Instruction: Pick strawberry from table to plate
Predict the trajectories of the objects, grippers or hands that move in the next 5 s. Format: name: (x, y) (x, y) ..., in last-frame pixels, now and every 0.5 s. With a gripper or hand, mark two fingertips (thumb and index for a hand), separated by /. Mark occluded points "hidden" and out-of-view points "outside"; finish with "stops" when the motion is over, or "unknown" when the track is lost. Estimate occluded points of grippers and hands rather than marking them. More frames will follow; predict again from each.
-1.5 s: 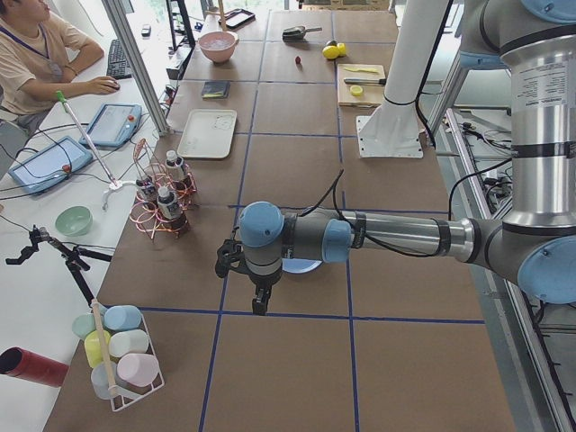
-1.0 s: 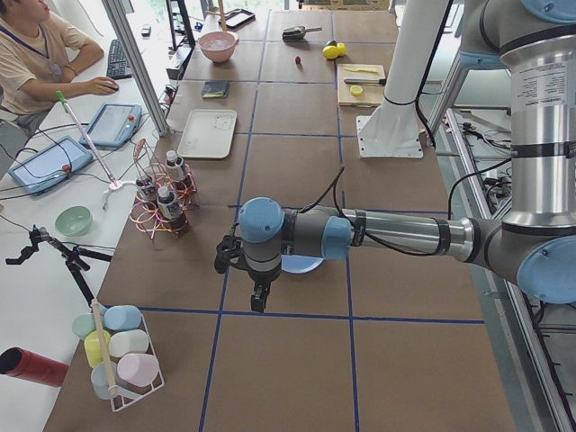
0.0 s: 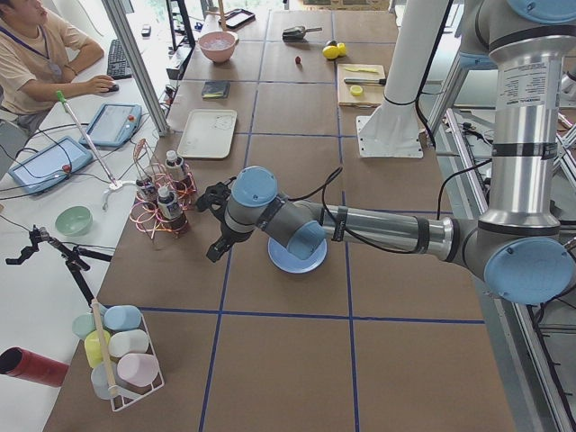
blue plate: (297, 252) (297, 250) (296, 247) (296, 245) (291, 229) (285, 212) (279, 182) (274, 143) (281, 139) (287, 135) (293, 131)
hand on the left: (107, 80)/(115, 84) (78, 91)/(86, 96) (49, 102)/(56, 108) (21, 112)/(27, 120) (18, 113)/(25, 120) (18, 112)/(25, 119) (18, 112)/(25, 118) outside outside outside outside
hand on the right: outside outside outside (61, 81)/(60, 89) (66, 76)/(65, 85) (71, 71)/(71, 80) (65, 67)/(67, 75) (46, 65)/(53, 72) stops
robot's left gripper: (217, 257)/(240, 236) (235, 249)/(255, 227) (264, 268)/(272, 247) (275, 276)/(280, 259) (283, 272)/(288, 256) (284, 252)/(285, 251) (267, 199)/(267, 198) (272, 156)/(272, 155) (283, 147)/(283, 146) (286, 147)/(286, 146) (284, 151)/(287, 142)

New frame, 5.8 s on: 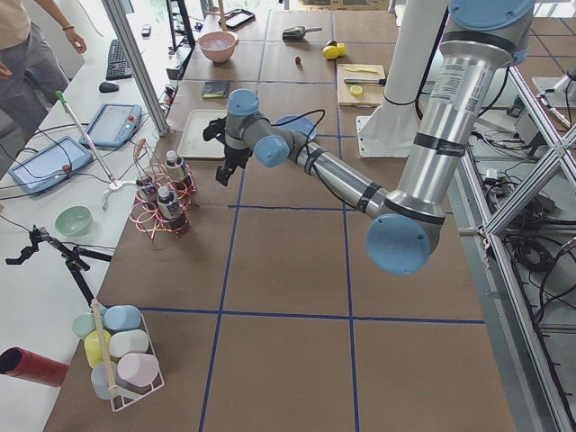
red strawberry: (298, 60) (298, 60) (298, 60) (298, 60) (298, 60) (298, 60) (291, 77) (285, 94) (285, 113) (289, 132) (289, 133)
robot's left gripper: (224, 187)/(241, 172) (215, 288)/(230, 261) (242, 316)/(253, 284) (243, 314)/(253, 283) (242, 313)/(253, 282) stops
robot's right gripper: (282, 7)/(279, 1) (284, 21)/(280, 16) (291, 39)/(287, 32) (295, 57)/(291, 49) (300, 63)/(296, 57) (299, 64)/(298, 62) (290, 66)/(289, 64) (284, 92)/(284, 89) (286, 121)/(286, 117) (290, 135)/(289, 131) (290, 135)/(290, 128)

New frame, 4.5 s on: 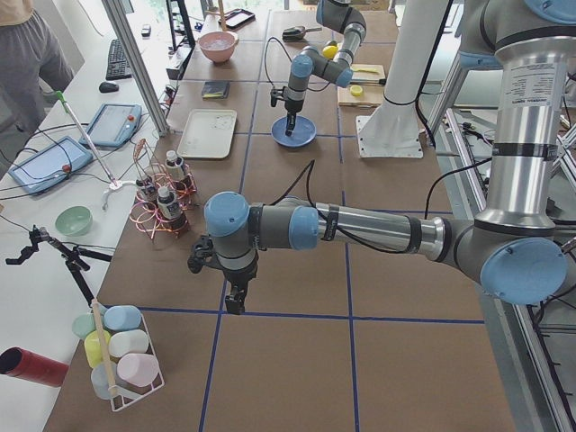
hand on the left: outside outside outside (69, 55)/(77, 61) (79, 61)/(88, 68) (78, 65)/(87, 73) (73, 67)/(79, 75) (67, 68)/(71, 77) (62, 74)/(65, 83) (60, 84)/(63, 96) (58, 94)/(61, 108)
hand on the right: outside outside outside (65, 8)/(72, 13) outside outside outside outside outside outside (69, 49)/(75, 56)
robot's left gripper: (241, 309)/(252, 278) (241, 309)/(252, 278) (241, 310)/(252, 279) (242, 310)/(253, 279) (245, 307)/(255, 276) (249, 309)/(259, 277) (250, 310)/(260, 278) (255, 313)/(264, 281) stops
robot's right gripper: (290, 135)/(289, 130) (290, 135)/(290, 128) (276, 109)/(275, 99) (261, 64)/(258, 55) (268, 21)/(264, 12) (291, 17)/(288, 8) (293, 15)/(290, 7) (295, 11)/(292, 4) stops

